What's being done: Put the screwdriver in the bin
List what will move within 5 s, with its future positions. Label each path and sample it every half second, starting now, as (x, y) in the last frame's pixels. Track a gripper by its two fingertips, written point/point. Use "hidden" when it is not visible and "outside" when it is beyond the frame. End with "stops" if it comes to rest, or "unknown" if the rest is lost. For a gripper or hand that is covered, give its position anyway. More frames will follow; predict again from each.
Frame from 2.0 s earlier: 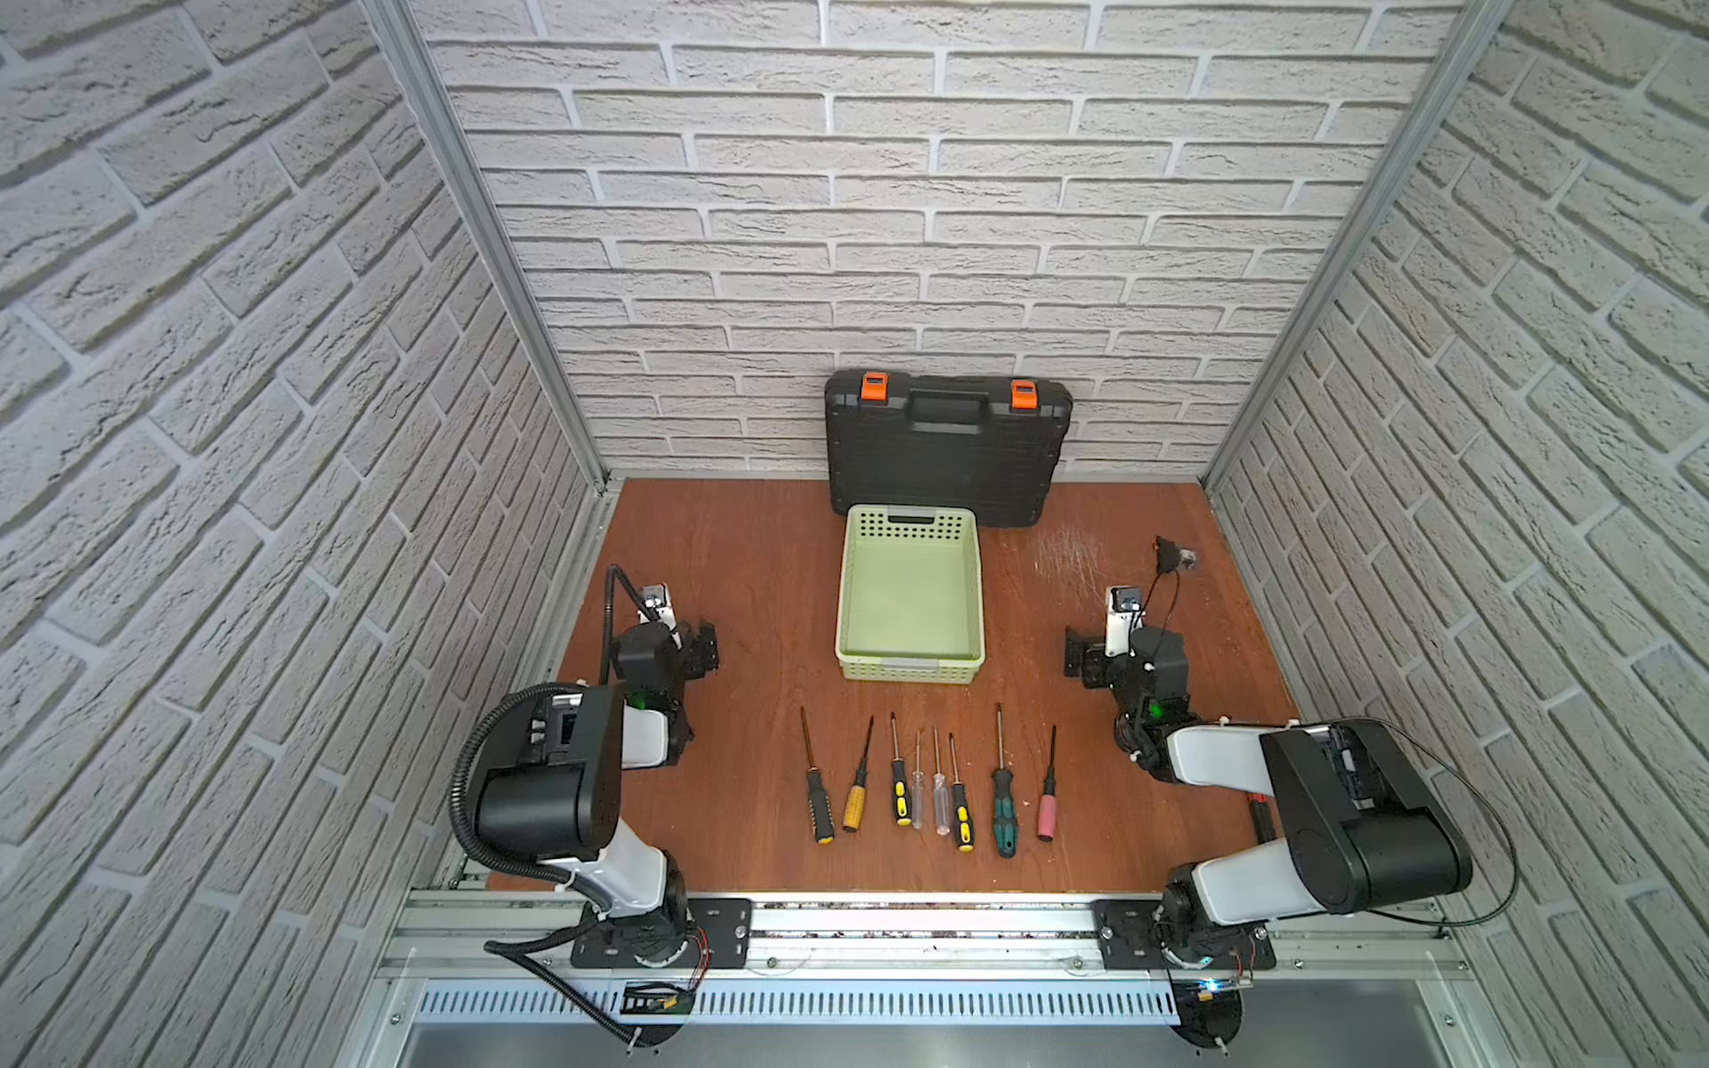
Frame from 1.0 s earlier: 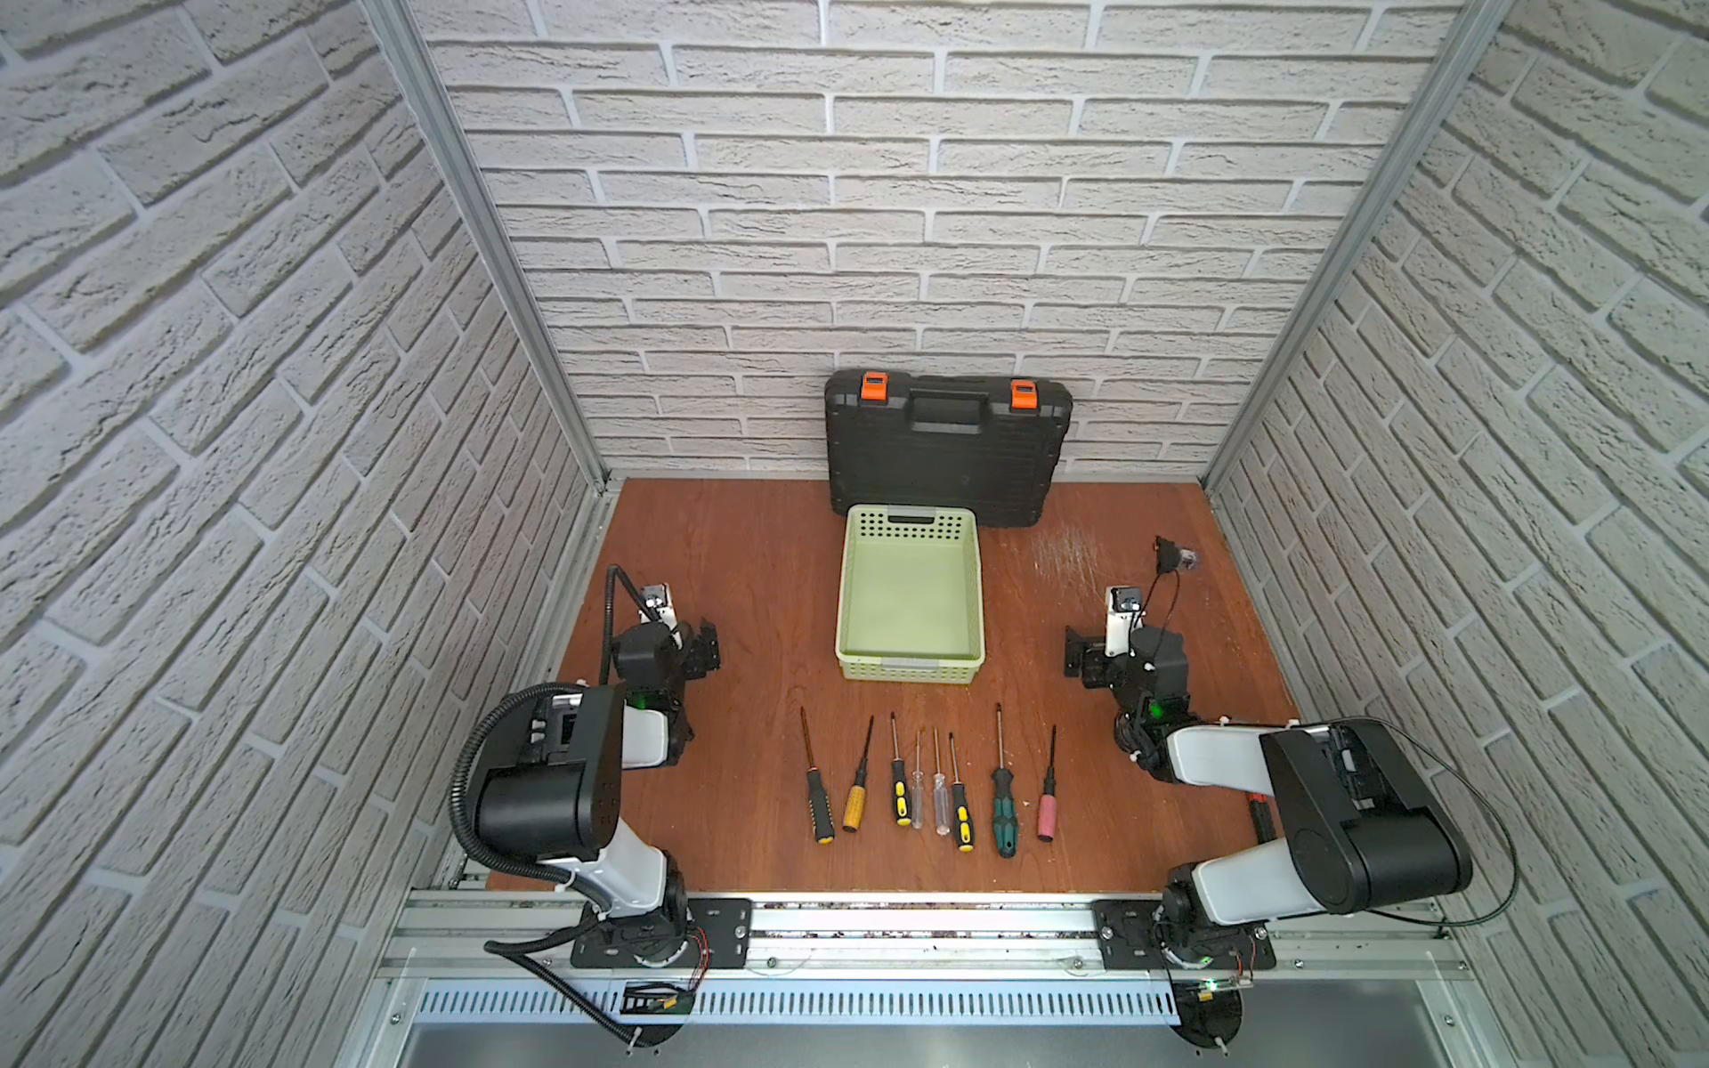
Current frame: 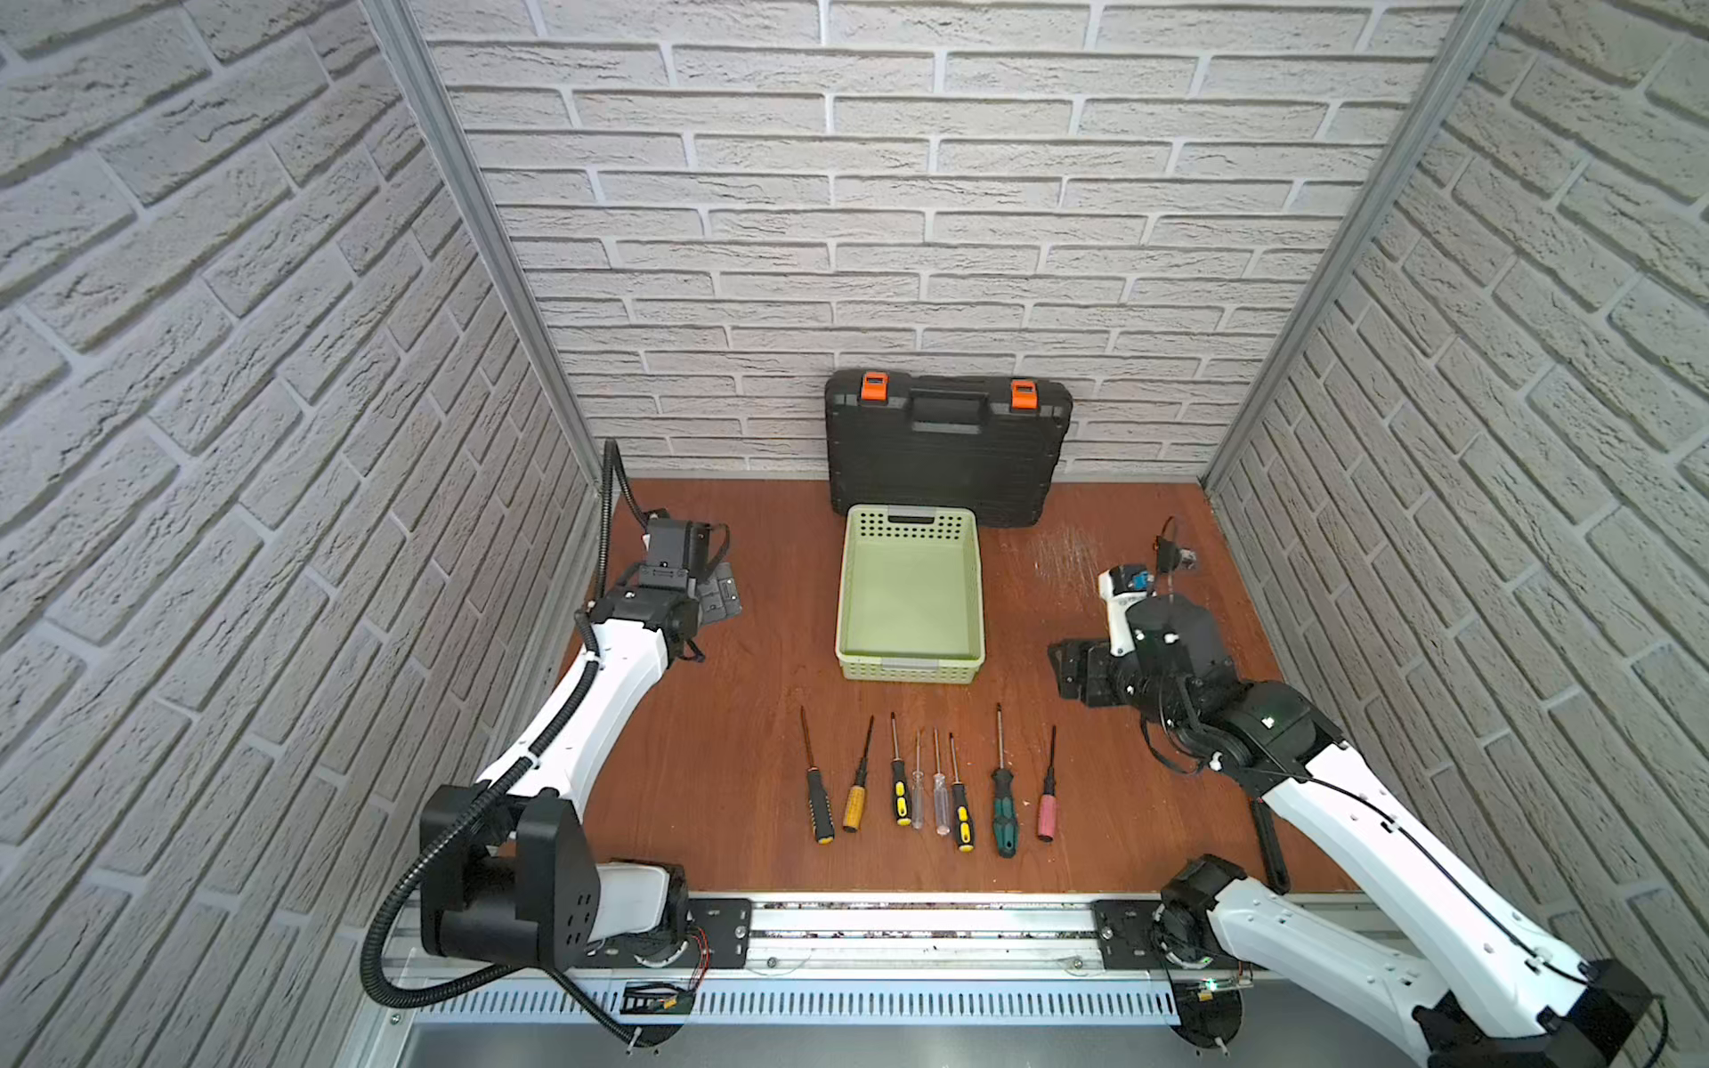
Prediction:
pink-handled screwdriver: (1047, 788) (1047, 788) (1047, 788) (1047, 788) (1047, 785) (1041, 735) (994, 626) (918, 567) (909, 569) (916, 587) (916, 609)
robot's left gripper: (649, 609)/(713, 584) (661, 638)/(724, 611) (662, 640)/(725, 613) (656, 640)/(720, 613) (651, 638)/(716, 611) (660, 630)/(723, 601) (672, 631)/(735, 602) (667, 654)/(731, 625) (673, 658)/(736, 628) stops
robot's right gripper: (1052, 643)/(1112, 642) (1044, 782)/(1101, 778) (1036, 790)/(1077, 792) (1030, 797)/(1060, 800) (1036, 794)/(1047, 795) (1031, 738)/(1042, 738) (979, 622)/(990, 623) (893, 552)/(902, 553) (900, 574)/(909, 575) (909, 594)/(918, 596) (908, 612)/(917, 614)

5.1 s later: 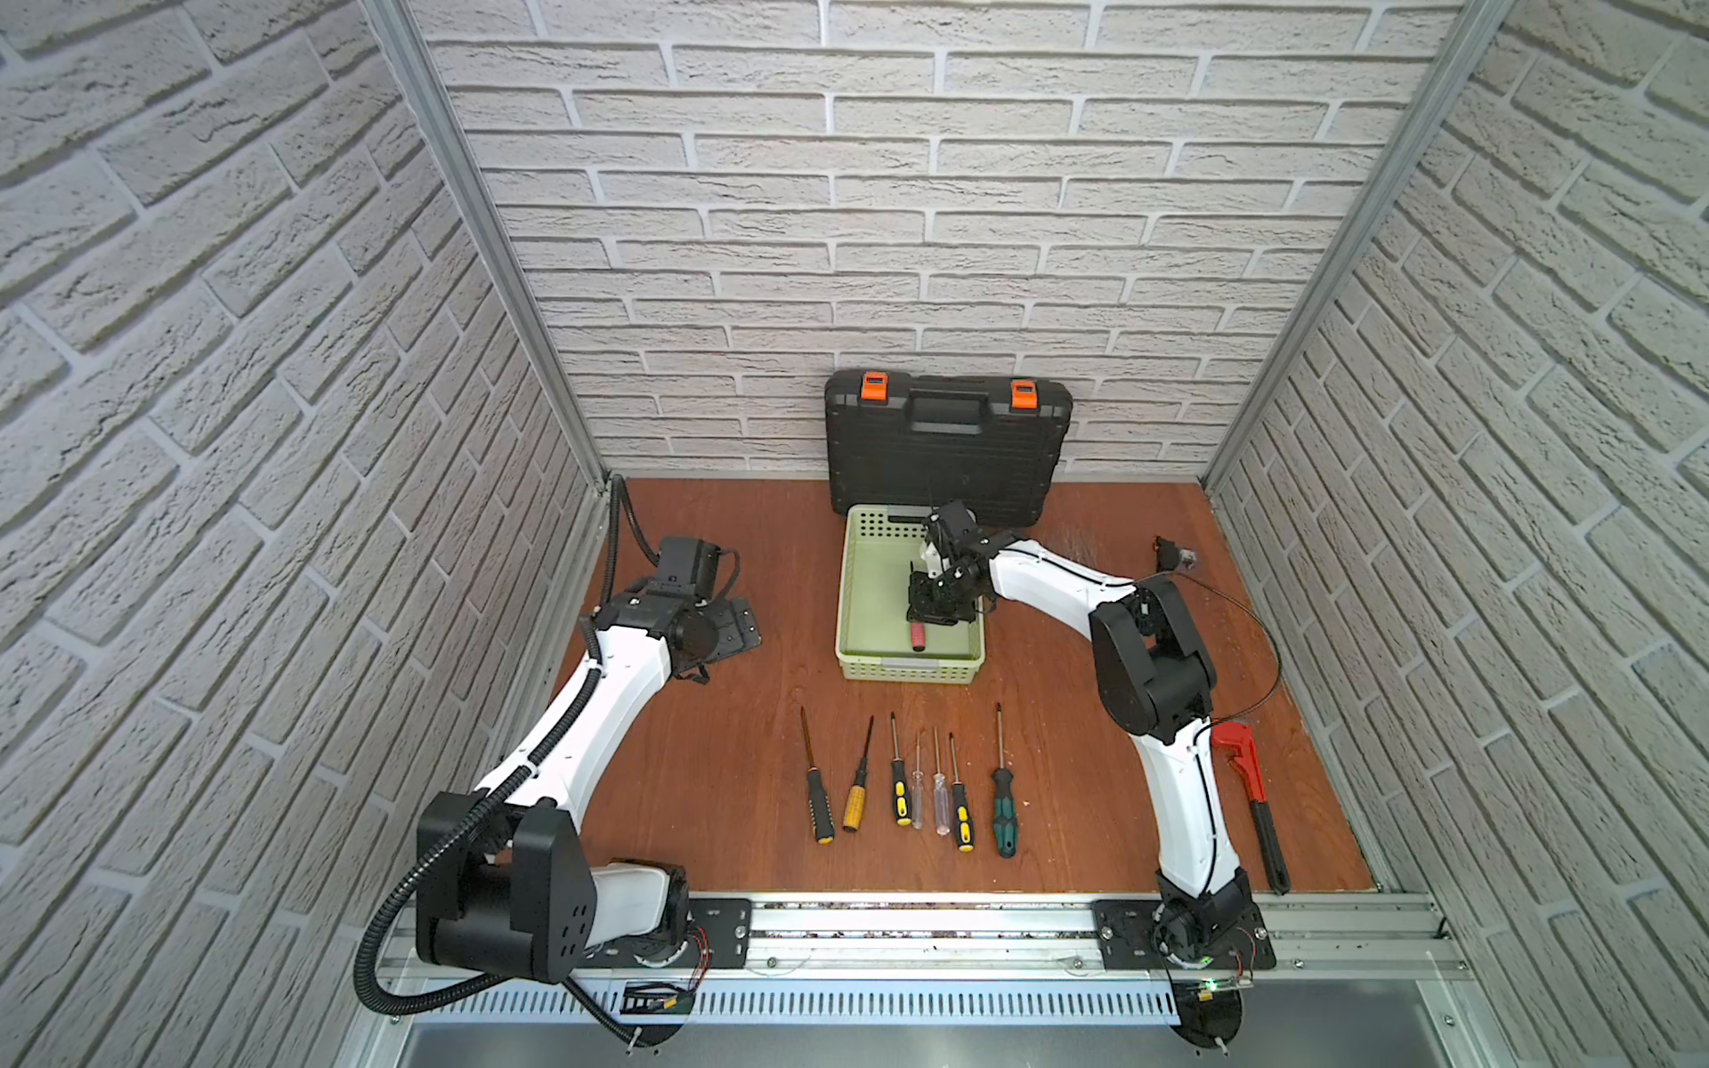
black-handled screwdriver: (815, 782) (815, 782) (815, 782) (815, 782) (815, 782) (815, 782) (813, 776) (820, 724) (855, 618) (871, 584) (883, 589)
robot's left gripper: (680, 660)/(740, 628) (678, 661)/(739, 628) (691, 673)/(749, 643) (777, 757)/(829, 746) (797, 819)/(844, 804) (808, 814)/(840, 803) (810, 812)/(827, 806) (812, 754)/(830, 751) (872, 624)/(889, 624) stops
robot's right gripper: (908, 613)/(917, 614) (902, 612)/(919, 615) (899, 575)/(923, 576) (913, 618)/(940, 612) (931, 646)/(956, 640) (940, 649)/(964, 643) (936, 655)/(960, 649) (932, 635)/(956, 629) (968, 639)/(994, 633) (990, 665)/(1016, 660) (1001, 678)/(1029, 674)

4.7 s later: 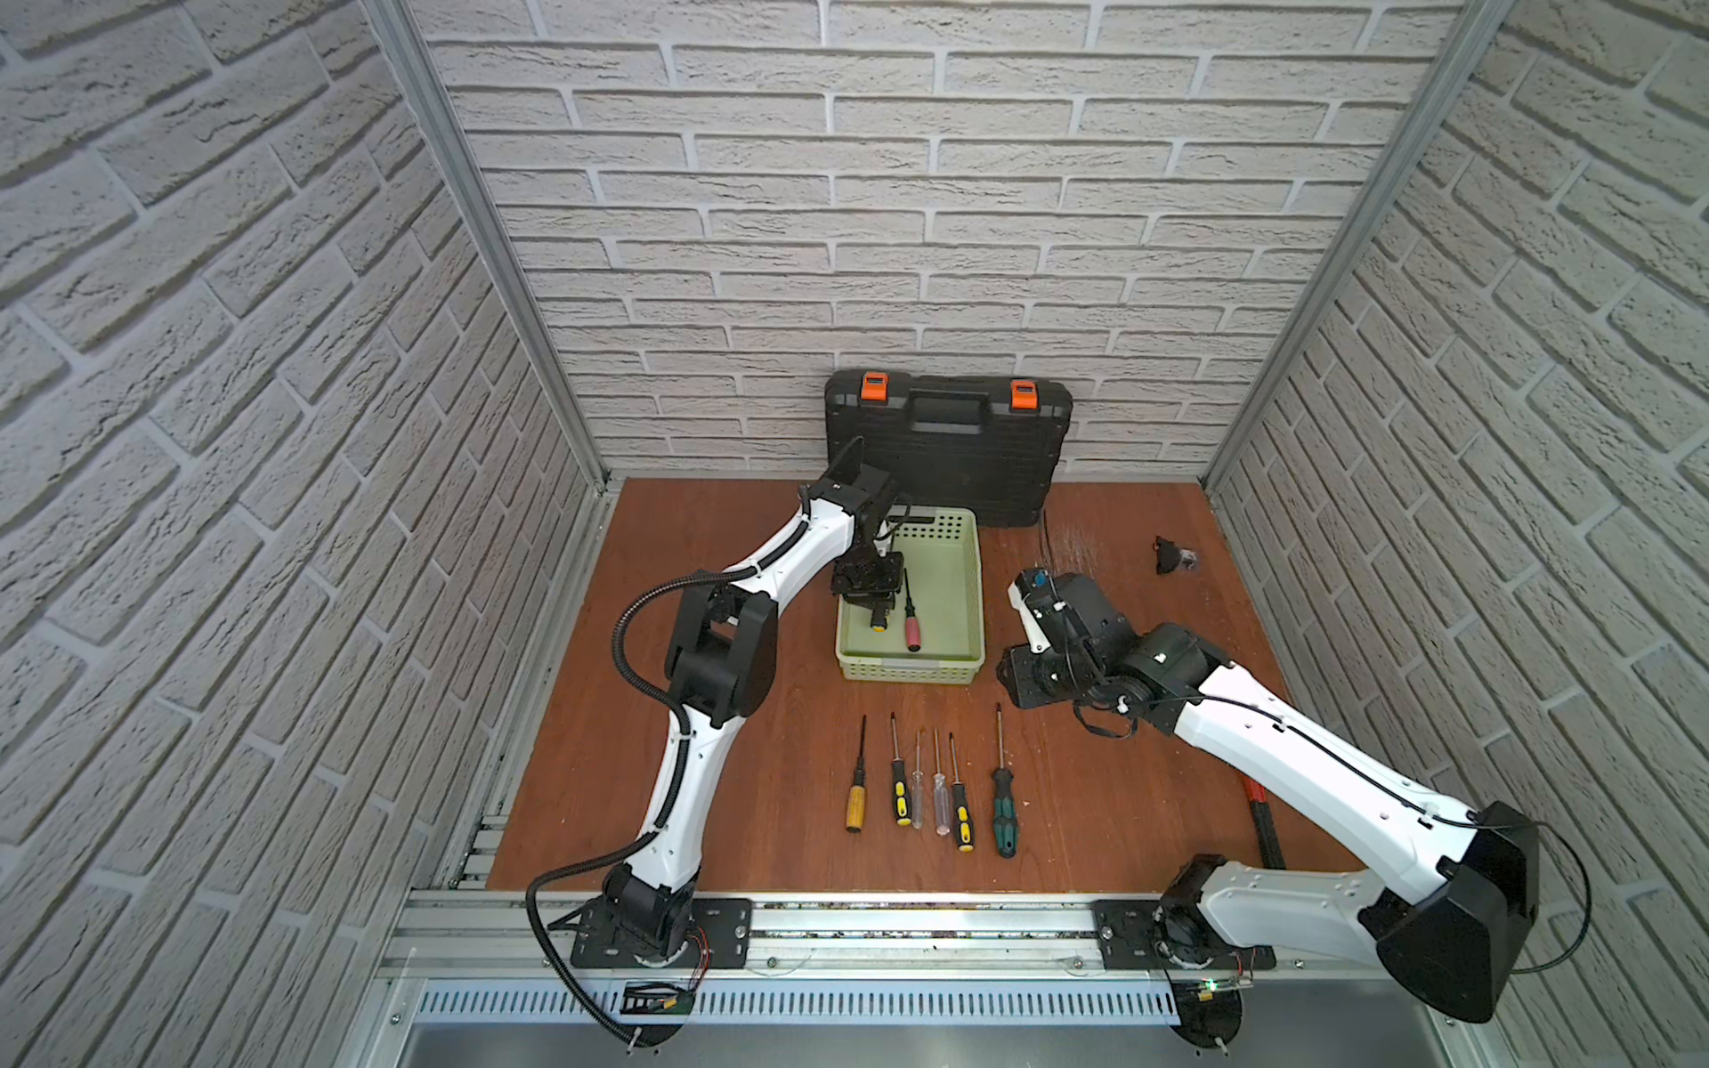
green-handled screwdriver: (1001, 788) (1001, 788) (1001, 788) (1001, 788) (1001, 788) (1003, 788) (1005, 783) (1009, 787) (1042, 763) (1080, 688) (1086, 615)
robot's left gripper: (879, 607)/(894, 605) (883, 618)/(897, 616) (883, 623)/(908, 619) (873, 583)/(903, 577) (795, 651)/(836, 645) (773, 667)/(814, 658) (757, 668)/(798, 658) (750, 670)/(791, 658) (735, 665)/(777, 653) stops
robot's right gripper: (998, 668)/(1024, 663) (1005, 691)/(1032, 687) (1002, 695)/(1030, 691) (997, 713)/(1032, 708) (988, 786)/(1027, 780) (986, 813)/(1020, 809) (992, 815)/(1012, 812) (980, 717)/(986, 717) (948, 676)/(953, 676) (1034, 701)/(1080, 698) (1060, 556)/(1097, 565)

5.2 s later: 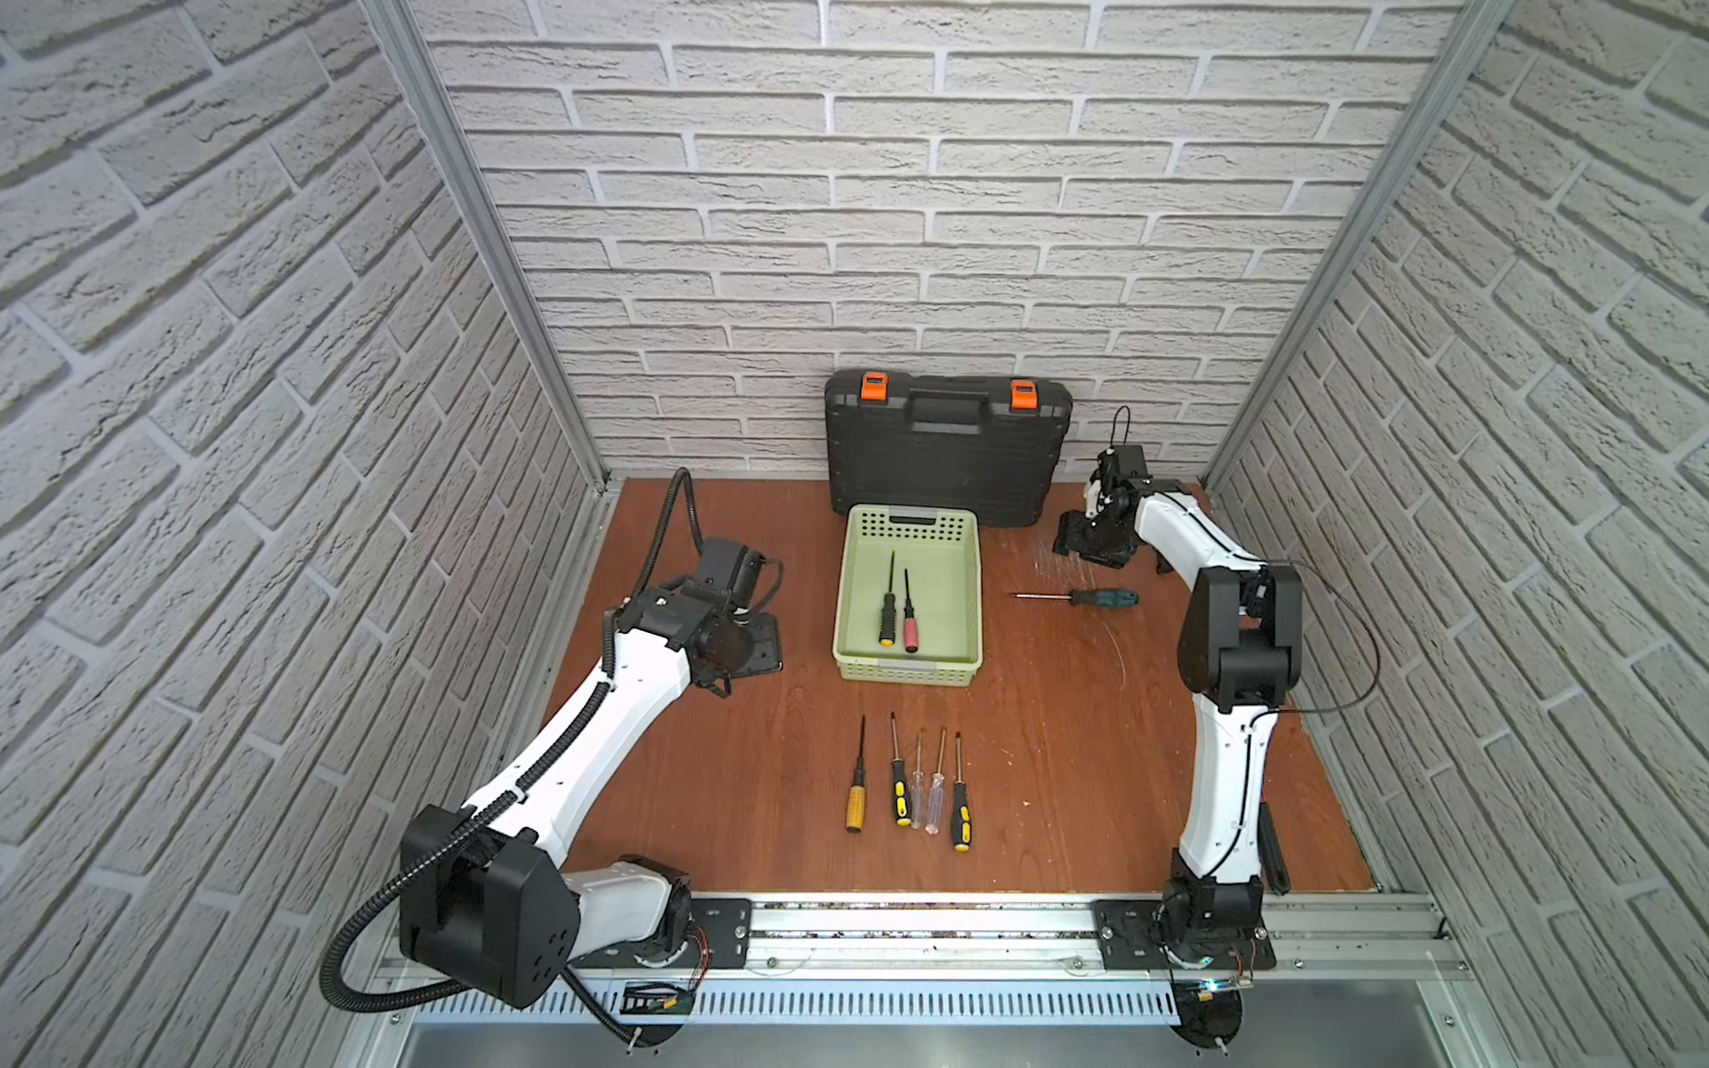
green-handled screwdriver: (1084, 595) (1084, 598) (1087, 635) (1083, 670) (1077, 709) (1062, 743) (1046, 773) (1034, 796) (1031, 812) (996, 735) (969, 676)
robot's right gripper: (1056, 543)/(1090, 552) (1055, 568)/(1086, 577) (1067, 579)/(1103, 589) (1068, 625)/(1109, 630) (1044, 672)/(1085, 659) (1030, 724)/(1070, 707) (1004, 757)/(1042, 738) (1011, 801)/(1043, 784) (1023, 822)/(1037, 814) (1017, 778)/(1033, 771) (925, 619)/(939, 619)

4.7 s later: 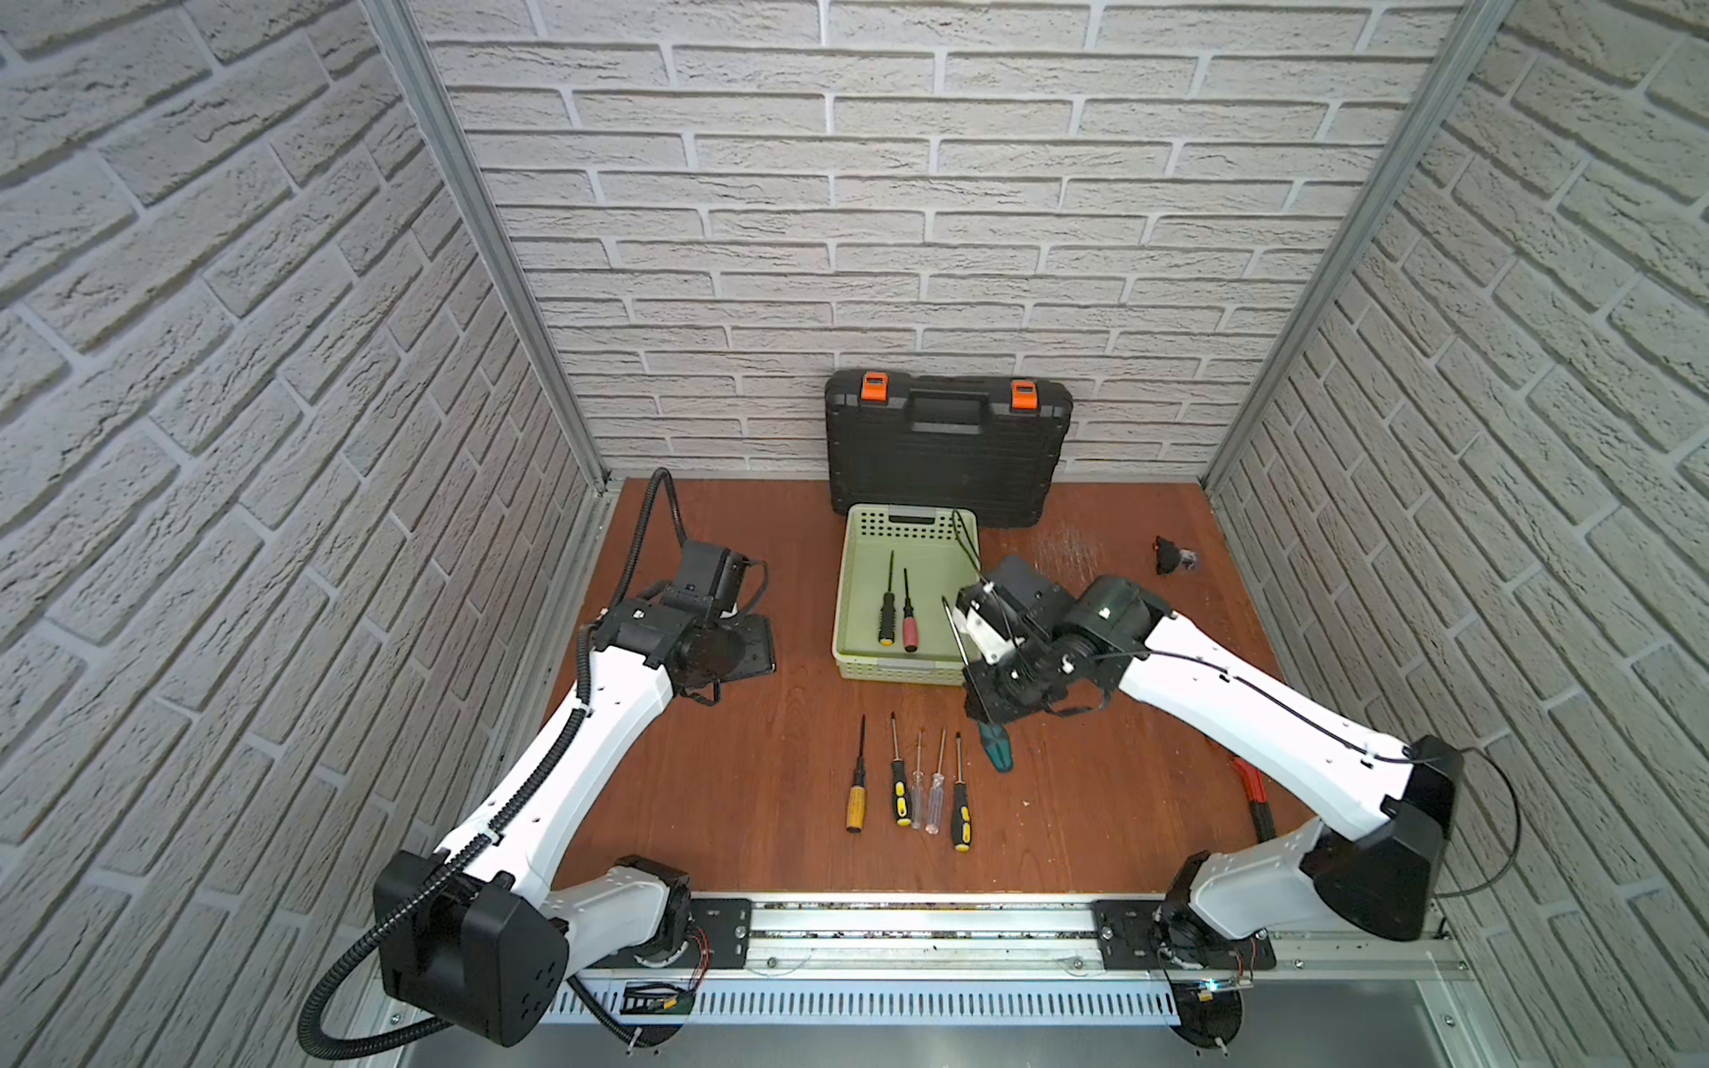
green-handled screwdriver: (980, 700) (959, 655) (937, 611) (928, 613) stops
orange-handled screwdriver: (860, 780) (860, 780) (860, 780) (860, 780) (860, 780) (860, 780) (860, 780) (860, 780) (860, 780) (859, 760) (863, 676)
robot's left gripper: (723, 663)/(766, 649) (710, 675)/(754, 660) (704, 675)/(749, 660) (696, 680)/(741, 666) (699, 689)/(745, 675) (730, 708)/(774, 697) (819, 763)/(855, 762) (838, 794)/(870, 796) (853, 794)/(872, 794) (847, 790)/(860, 790) (861, 677)/(874, 675)
robot's right gripper: (971, 705)/(987, 700) (926, 595)/(939, 596) (926, 613)/(940, 614) (925, 612)/(939, 613) (913, 607)/(932, 607) (905, 588)/(928, 588) (936, 642)/(961, 635) (965, 691)/(990, 685) (960, 697)/(985, 691) (955, 691)/(979, 685) (947, 678)/(971, 672)

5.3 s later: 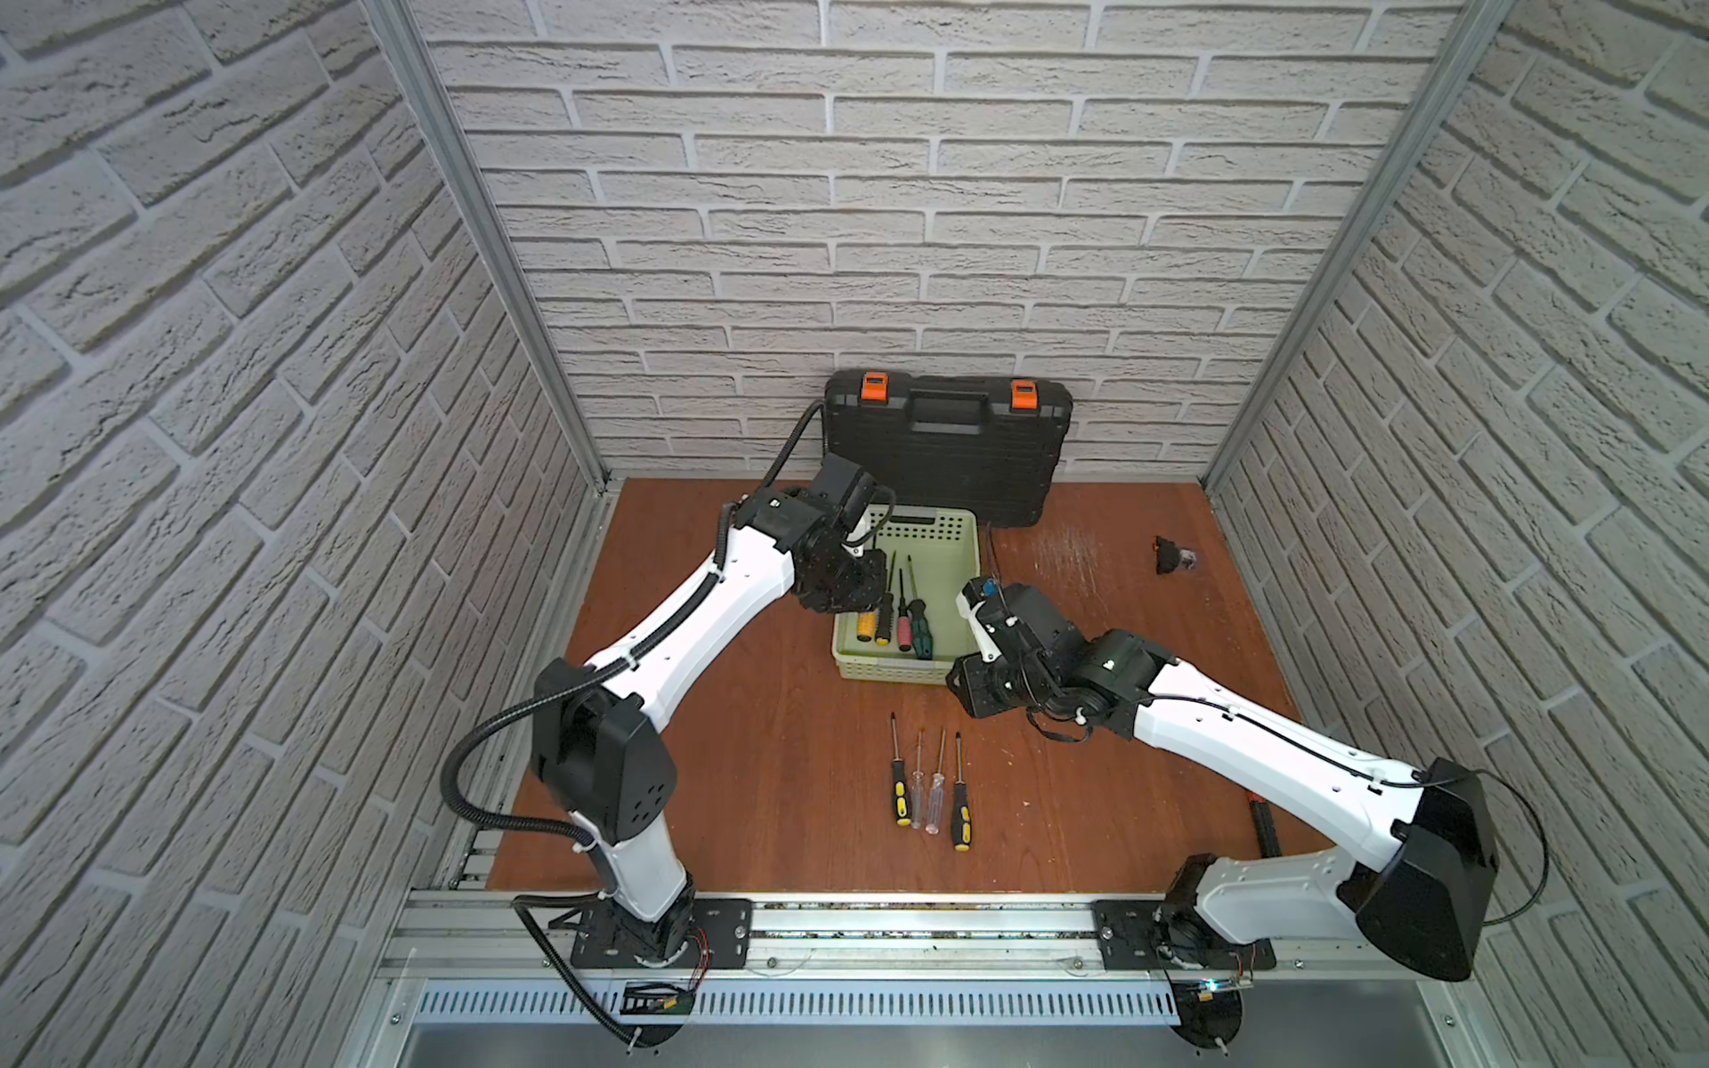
robot's left gripper: (864, 604)/(877, 602) (874, 597)/(885, 596) (865, 613)/(876, 613) (862, 619)/(887, 620) (856, 594)/(884, 593) (822, 658)/(852, 656) (806, 656)/(839, 654) (785, 653)/(820, 650) (772, 649)/(808, 646) (764, 643)/(802, 639) (748, 640)/(787, 635)
robot's right gripper: (948, 677)/(971, 671) (965, 687)/(989, 681) (963, 694)/(986, 689) (956, 698)/(980, 694) (962, 716)/(987, 711) (956, 806)/(990, 796) (944, 820)/(981, 813) (948, 818)/(975, 814) (951, 819)/(966, 816) (959, 719)/(975, 719) (909, 619)/(922, 619)

